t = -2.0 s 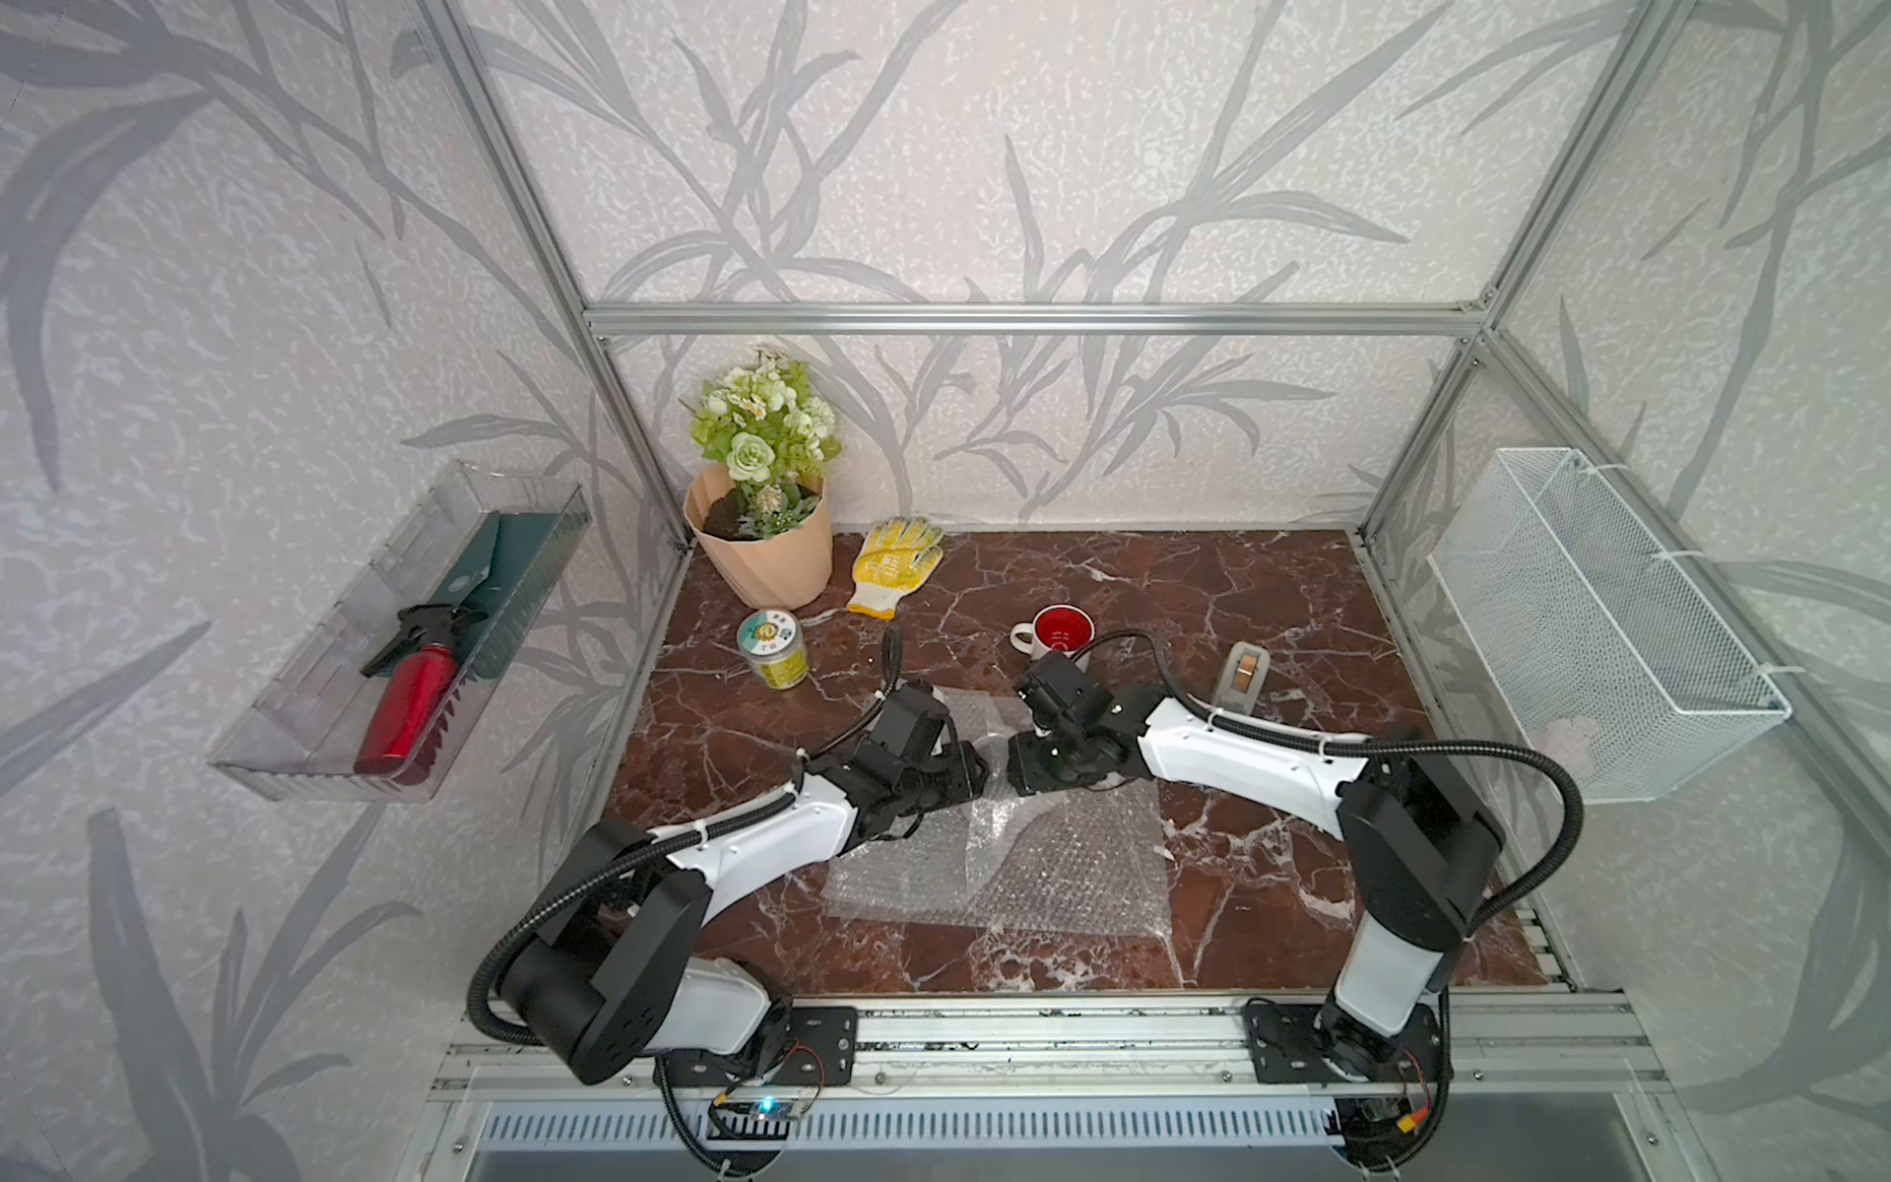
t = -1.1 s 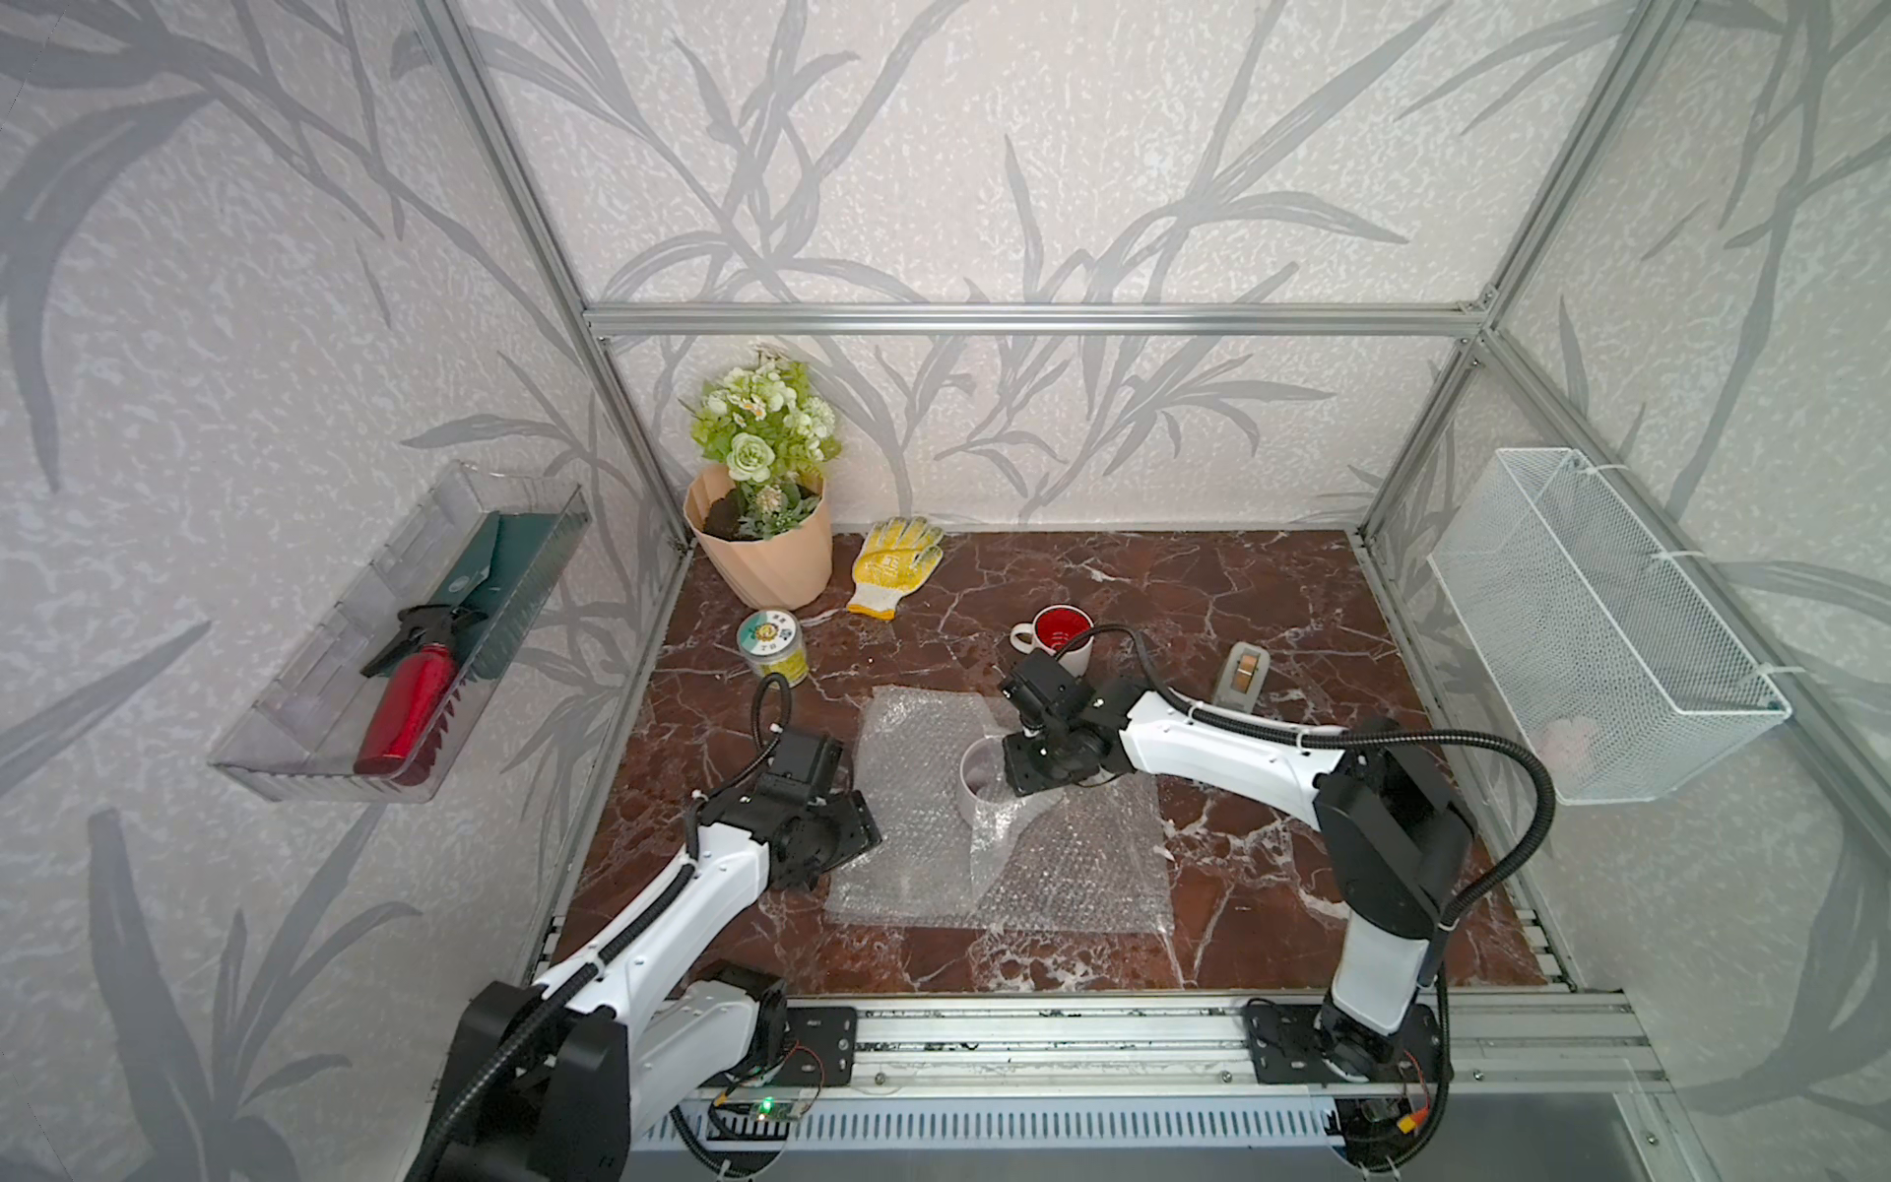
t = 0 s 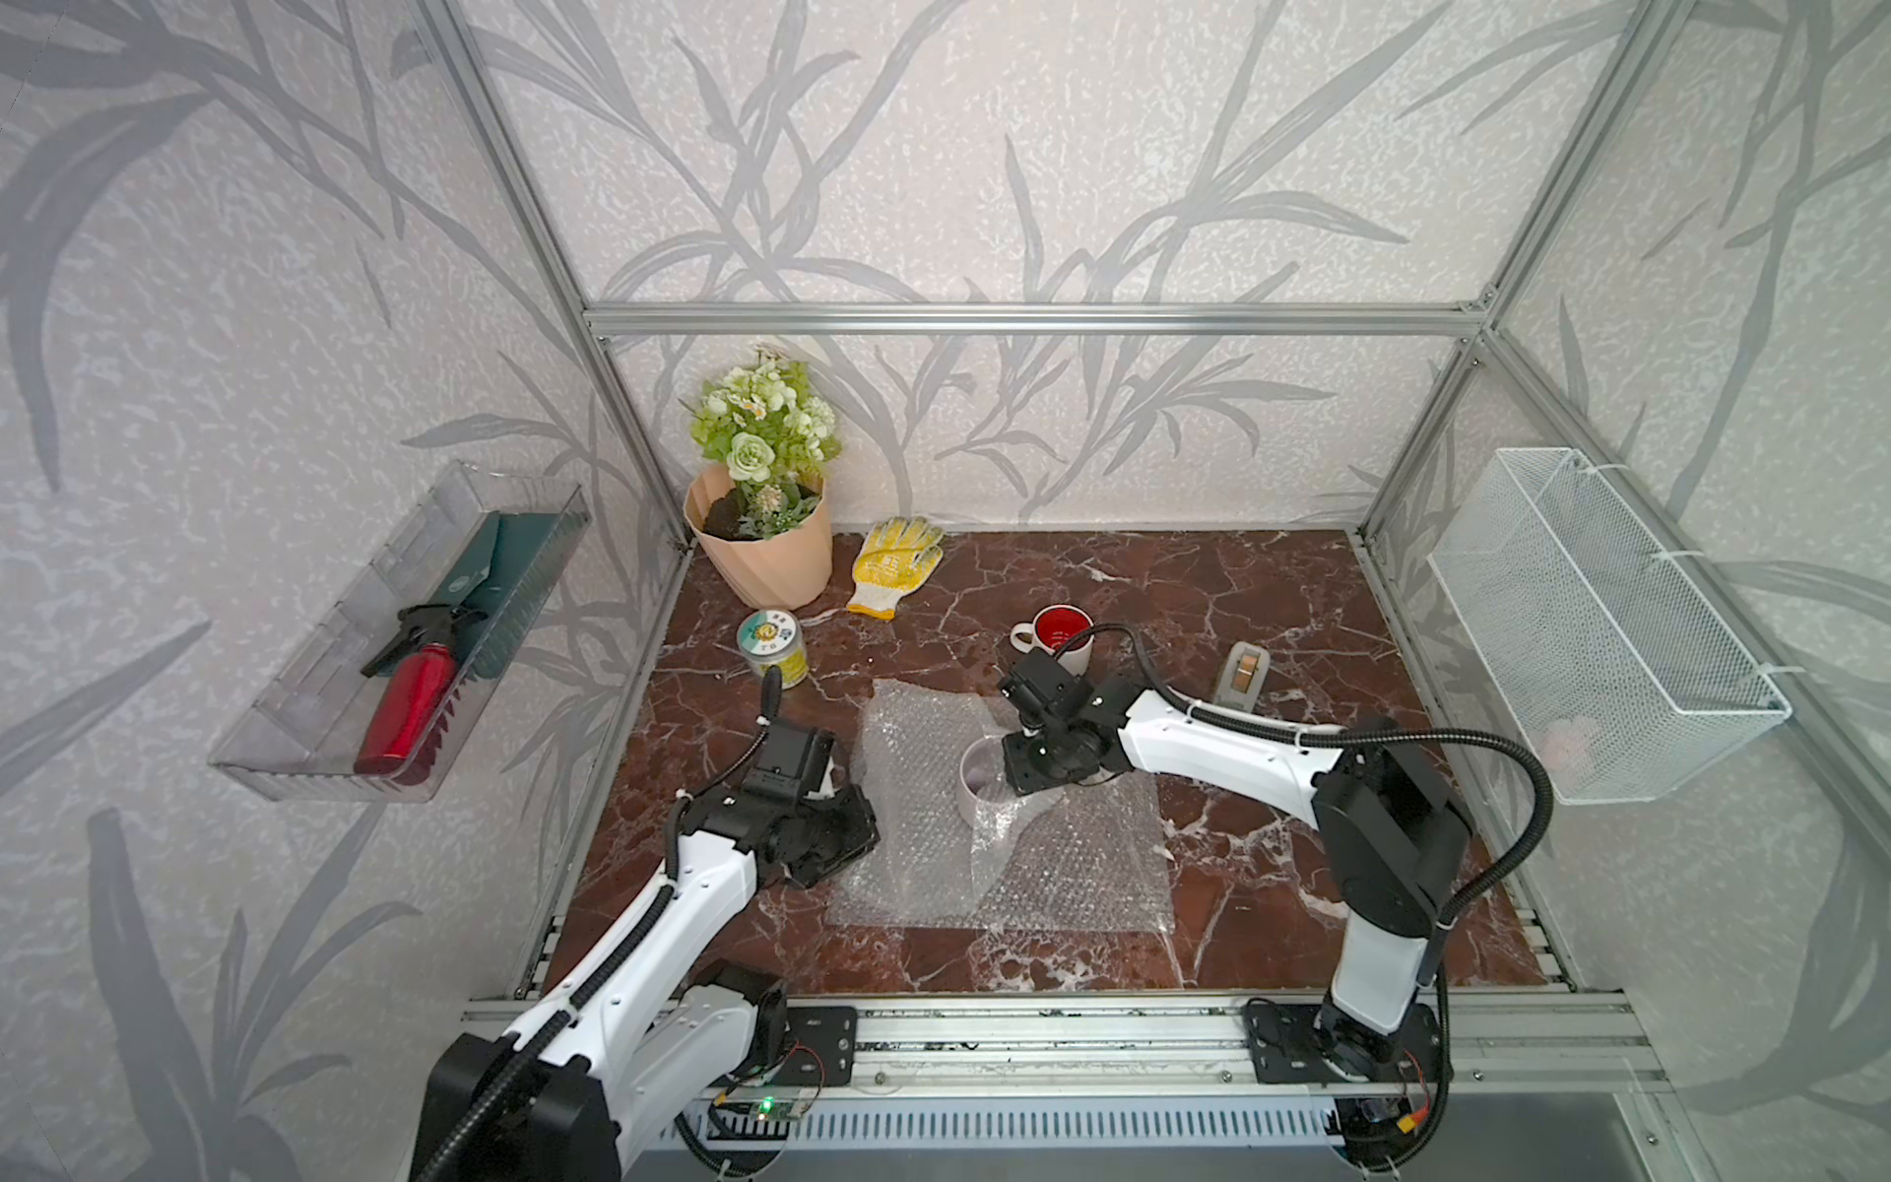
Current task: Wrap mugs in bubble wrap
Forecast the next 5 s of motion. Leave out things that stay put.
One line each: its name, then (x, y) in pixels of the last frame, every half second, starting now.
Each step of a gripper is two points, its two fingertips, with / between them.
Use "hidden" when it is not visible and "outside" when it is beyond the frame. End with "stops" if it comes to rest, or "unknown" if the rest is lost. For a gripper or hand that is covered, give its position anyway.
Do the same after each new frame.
robot's left gripper: (868, 842)/(878, 835) (923, 778)/(924, 777) (990, 745)/(990, 744) (989, 756)/(990, 755) (990, 754)/(991, 753) (990, 754)/(991, 753) (928, 707)/(950, 691) (884, 702)/(922, 669) (903, 683)/(924, 666) (906, 681)/(907, 680) (920, 692)/(921, 691)

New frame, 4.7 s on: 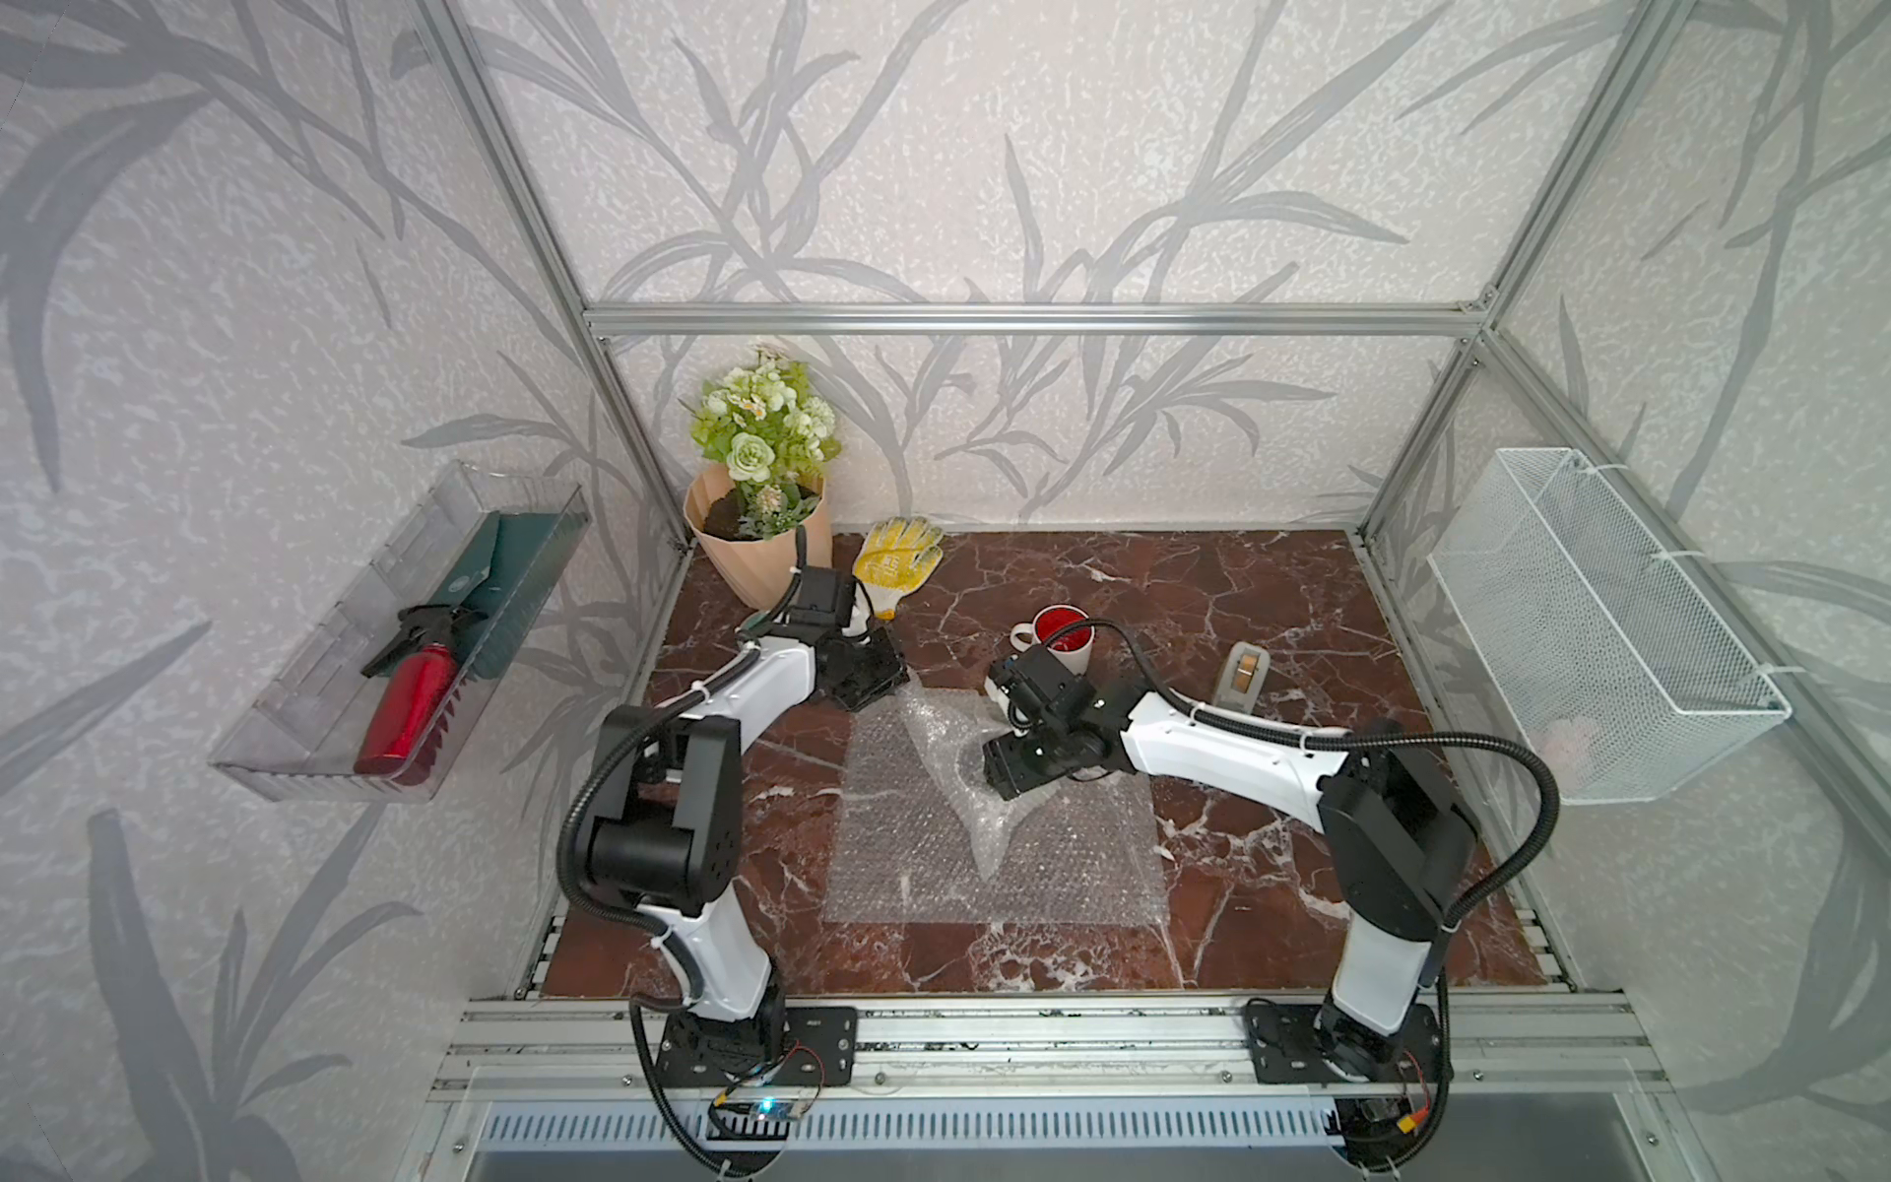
robot's left gripper: (905, 676)/(906, 675) (934, 703)/(935, 703) (978, 748)/(979, 747) (989, 761)/(990, 761) (991, 762)/(1004, 757) (994, 762)/(1003, 759) (996, 764)/(1007, 760) (987, 775)/(1000, 771) (918, 780)/(971, 754) (931, 797)/(982, 769) (946, 798)/(988, 776)
robot's right gripper: (988, 776)/(1030, 758) (987, 777)/(1028, 760) (985, 781)/(1025, 765) (986, 782)/(1029, 765) (999, 729)/(1055, 718) (992, 720)/(1047, 716) (998, 742)/(1050, 736) (1001, 761)/(1044, 757) stops

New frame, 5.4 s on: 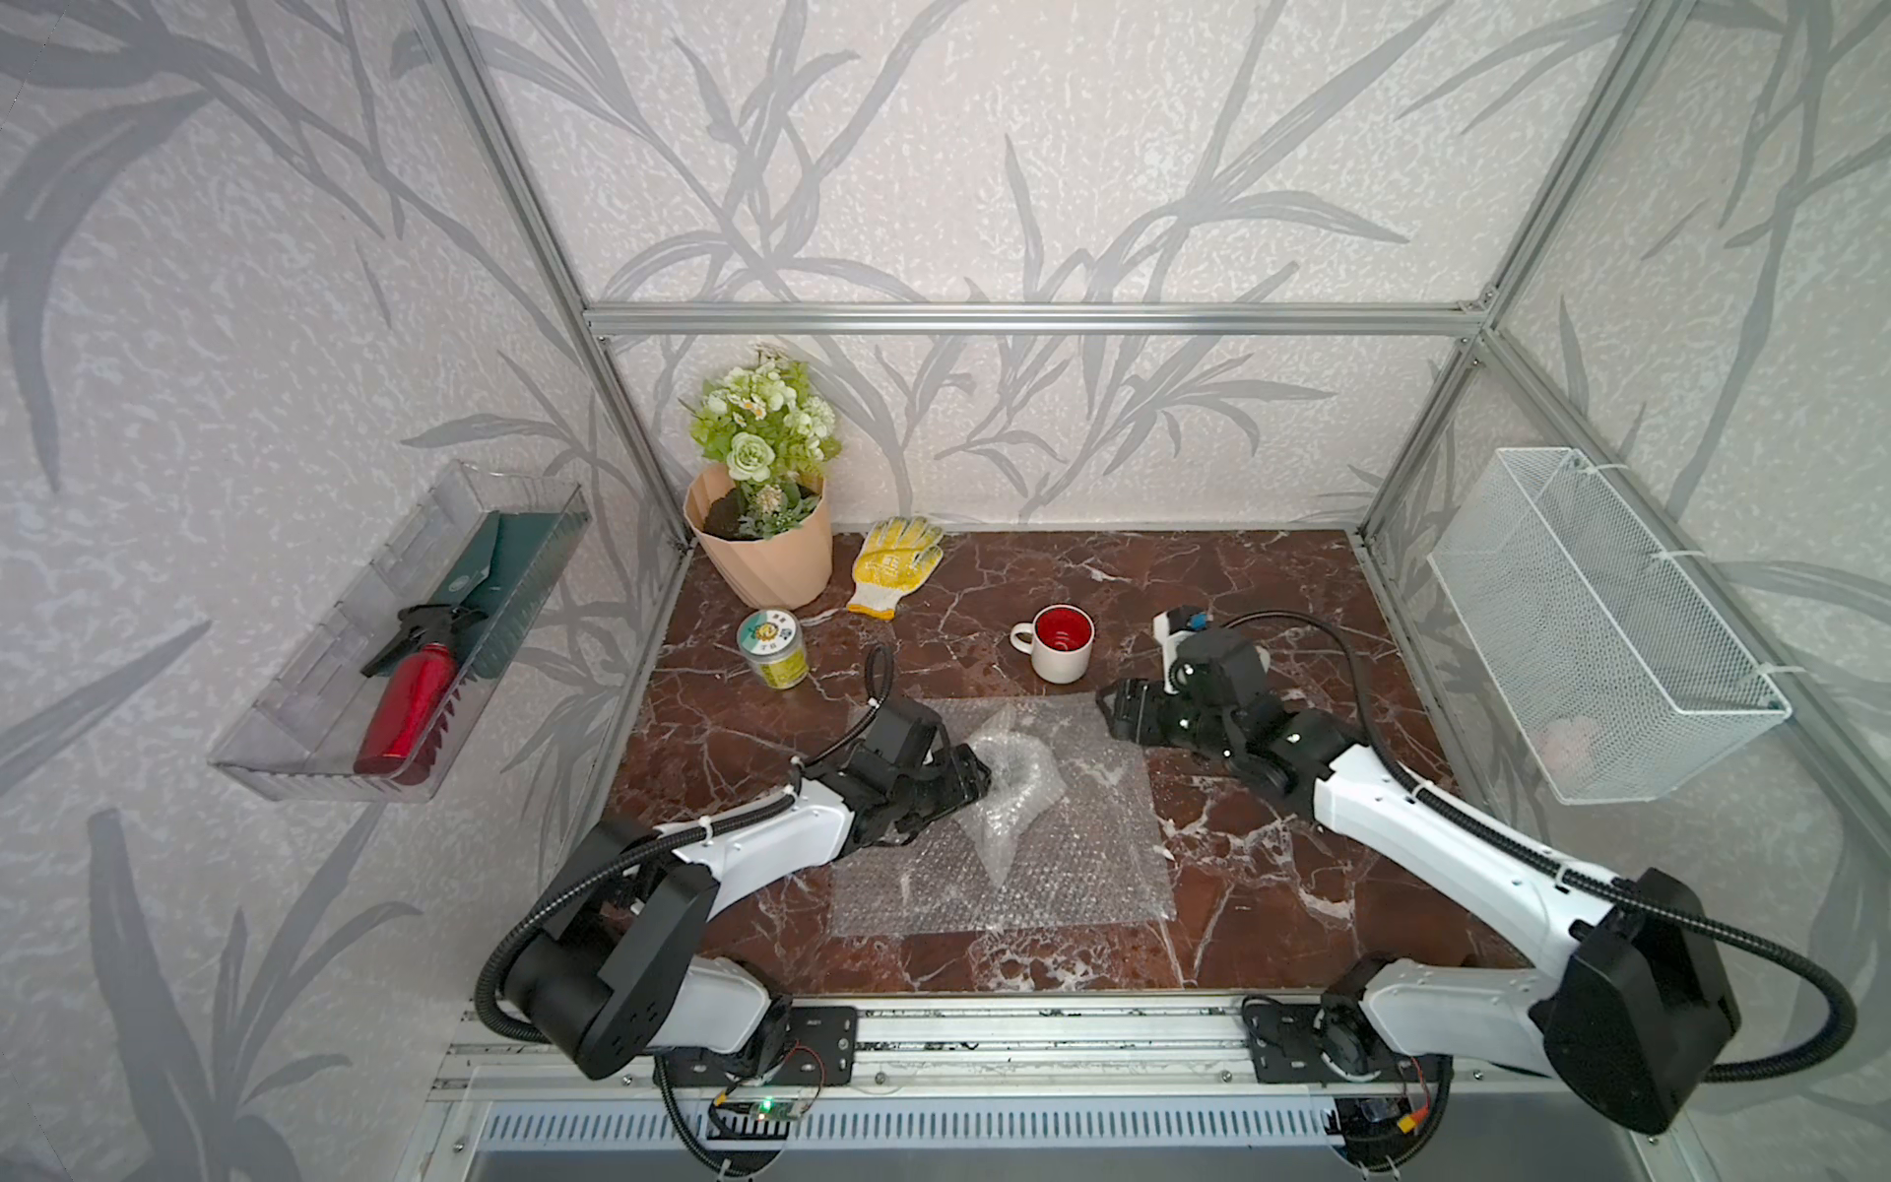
robot's right gripper: (1101, 695)/(1150, 701) (1225, 720)/(1252, 734) (1243, 697)/(1260, 709) (1235, 685)/(1248, 697) (1230, 680)/(1241, 693) (1237, 688)/(1239, 692) (1234, 686)/(1235, 688) (1238, 664)/(1238, 665) (1226, 688)/(1227, 689) (1222, 728)/(1223, 730) (1214, 761)/(1214, 762)

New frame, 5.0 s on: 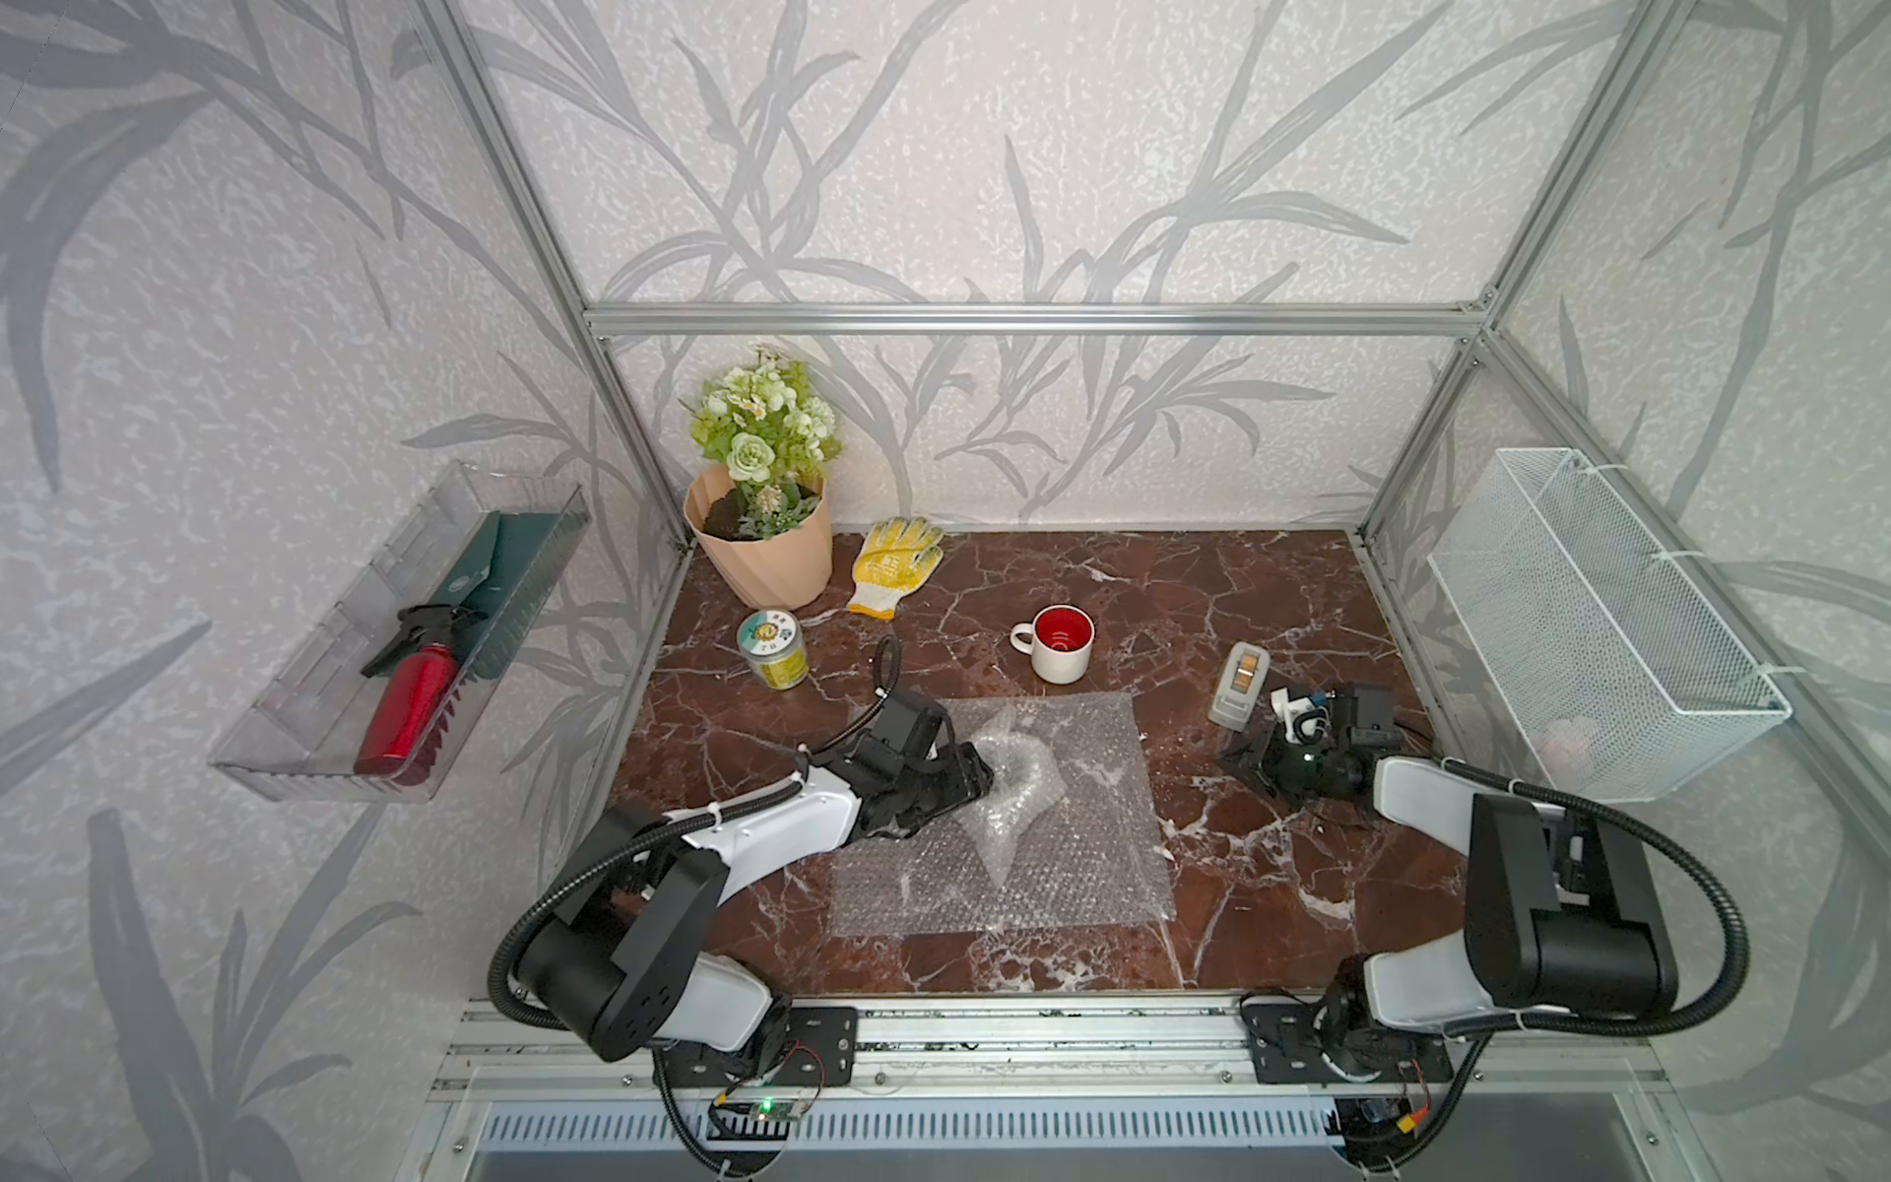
robot's right gripper: (1214, 761)/(1214, 762) (1215, 772)/(1217, 774) (1224, 775)/(1226, 776) (1228, 790)/(1229, 792) (1240, 725)/(1241, 726) (1108, 710)/(1110, 711) (1030, 751)/(1031, 752) (1014, 770)/(1016, 770) (1011, 785)/(1013, 785) stops

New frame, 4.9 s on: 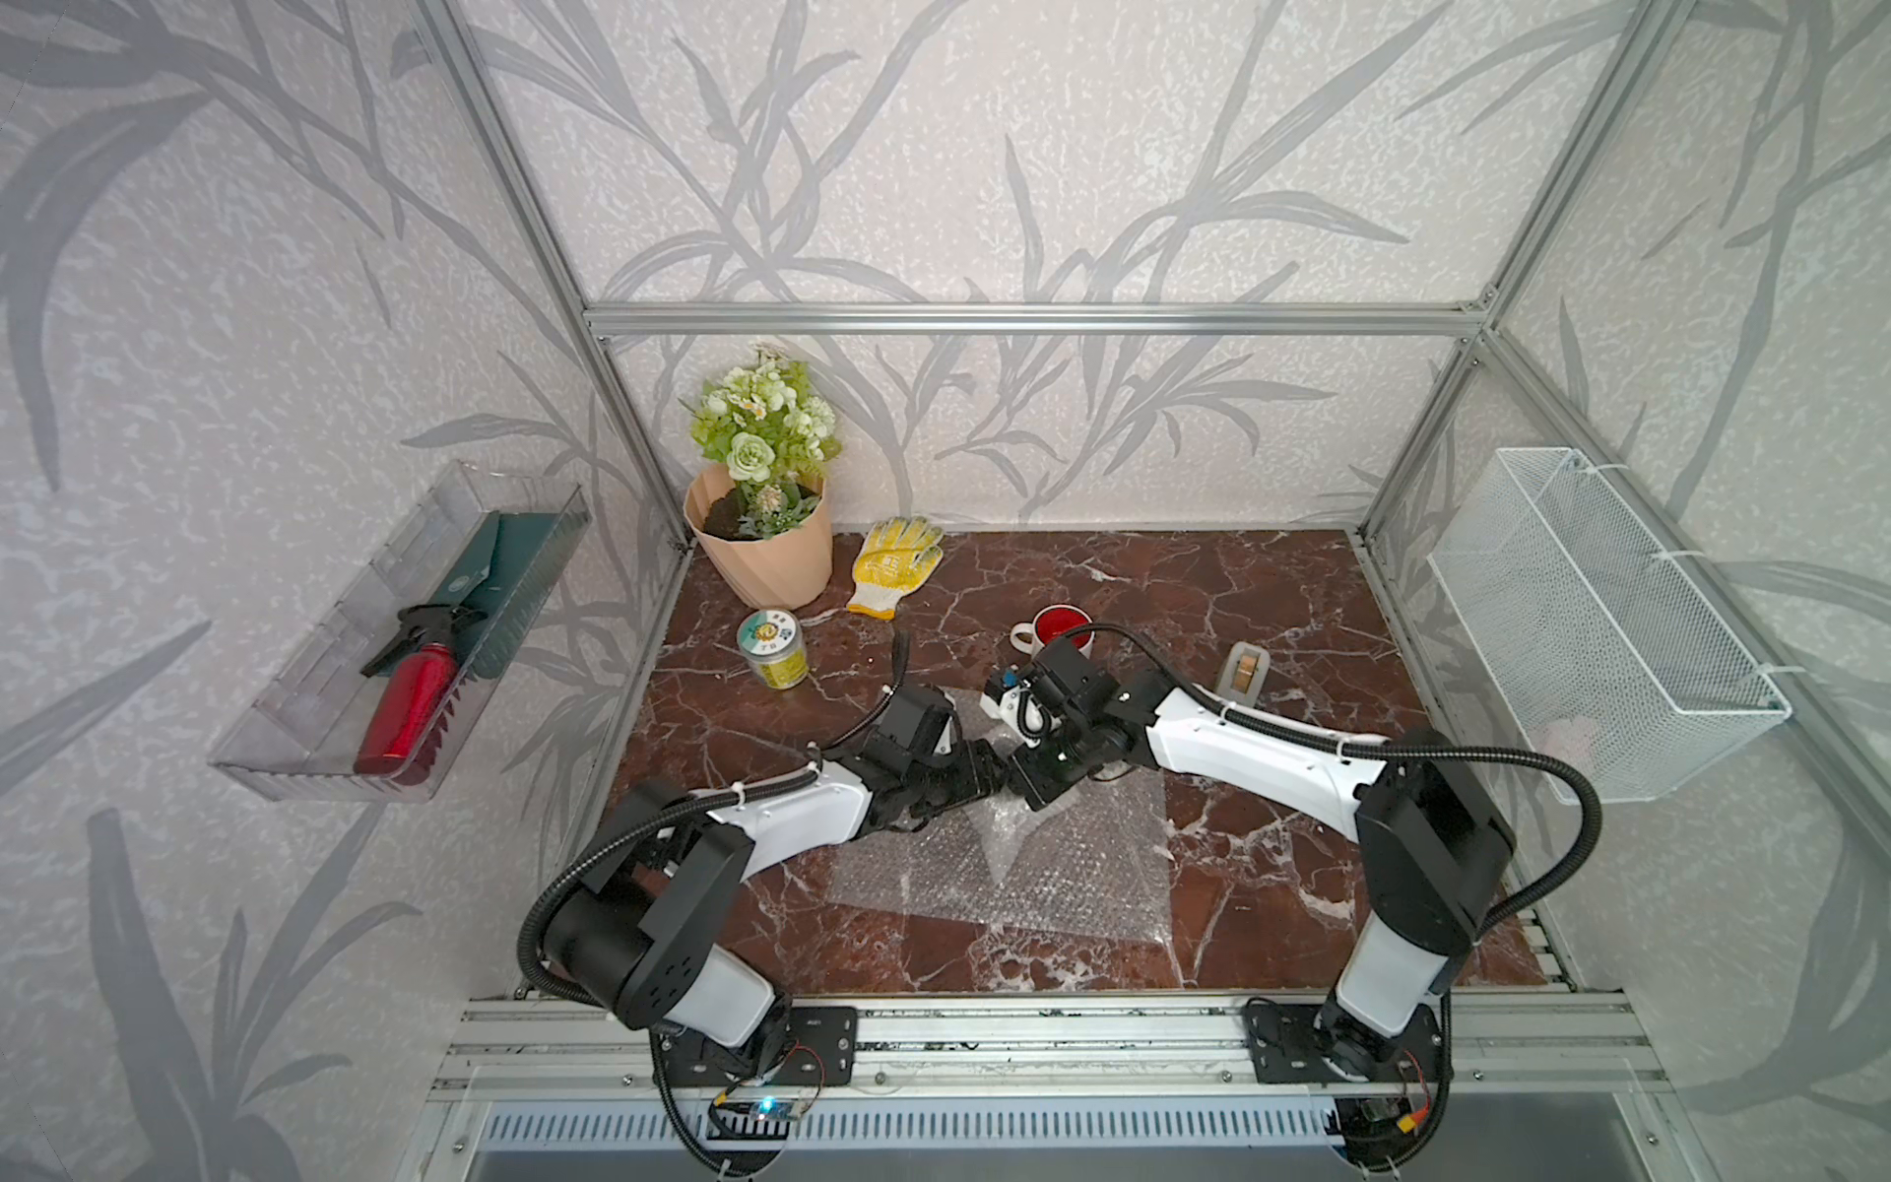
robot's right gripper: (1016, 790)/(1018, 788) (1021, 787)/(1037, 776) (1016, 761)/(1026, 756) (1029, 788)/(1042, 781) (1037, 806)/(1054, 796) (1041, 818)/(1064, 807) (1038, 747)/(1042, 746) (1001, 754)/(1003, 754) (1016, 782)/(1018, 782) (1013, 767)/(1015, 767) (1006, 754)/(1008, 754)

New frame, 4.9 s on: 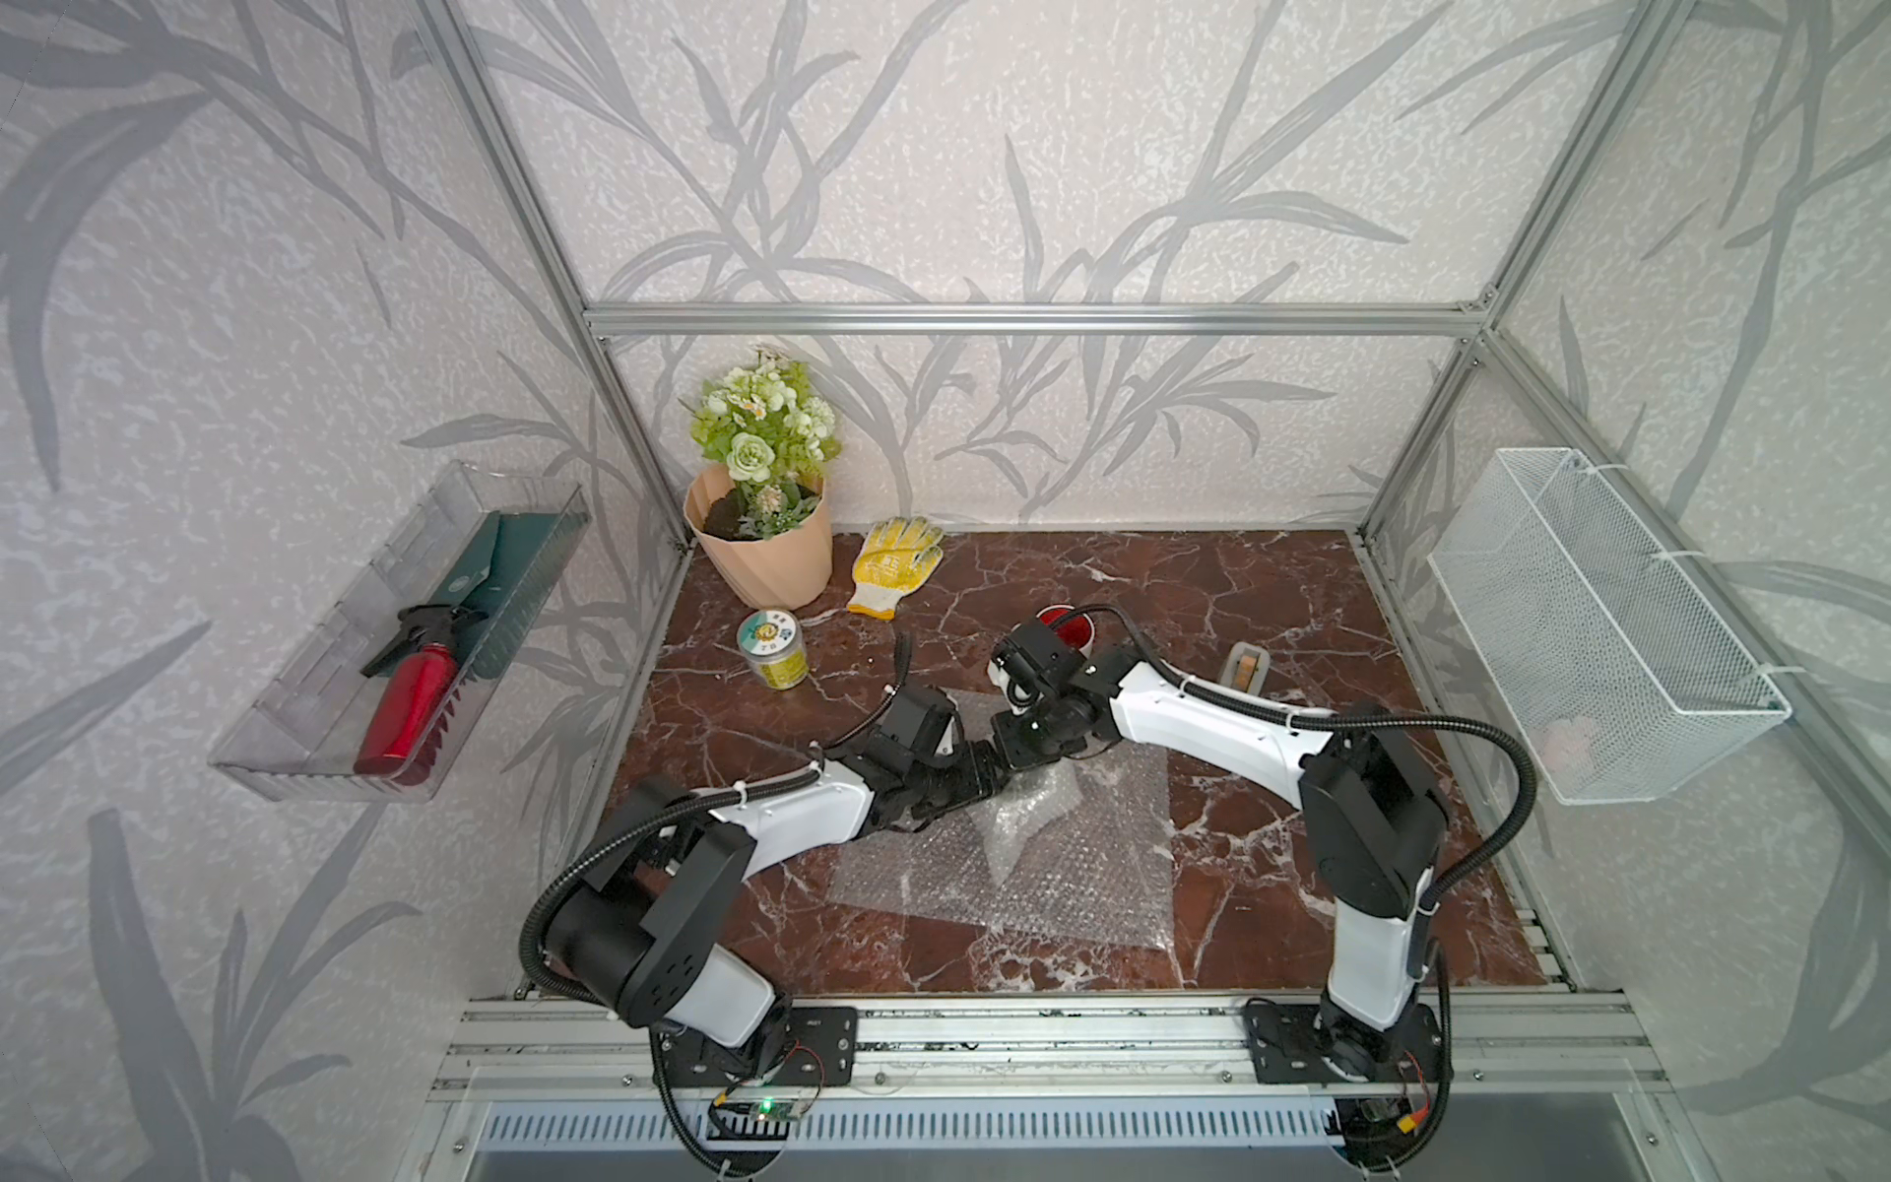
robot's left gripper: (971, 791)/(1011, 775) (971, 791)/(1011, 776) (971, 791)/(1011, 775) (971, 791)/(1011, 776) (965, 796)/(1005, 781) (951, 795)/(998, 777) (935, 787)/(985, 770) (935, 795)/(984, 779) (934, 805)/(981, 789) stops
robot's right gripper: (1006, 756)/(1008, 756) (1000, 738)/(1002, 738) (993, 730)/(995, 729) (993, 726)/(995, 725) (1037, 692)/(1059, 690) (1068, 747)/(1096, 743) (1045, 762)/(1083, 754) (1009, 757)/(1067, 746) (1035, 767)/(1054, 764) (1021, 747)/(1079, 739) (1034, 750)/(1054, 748)

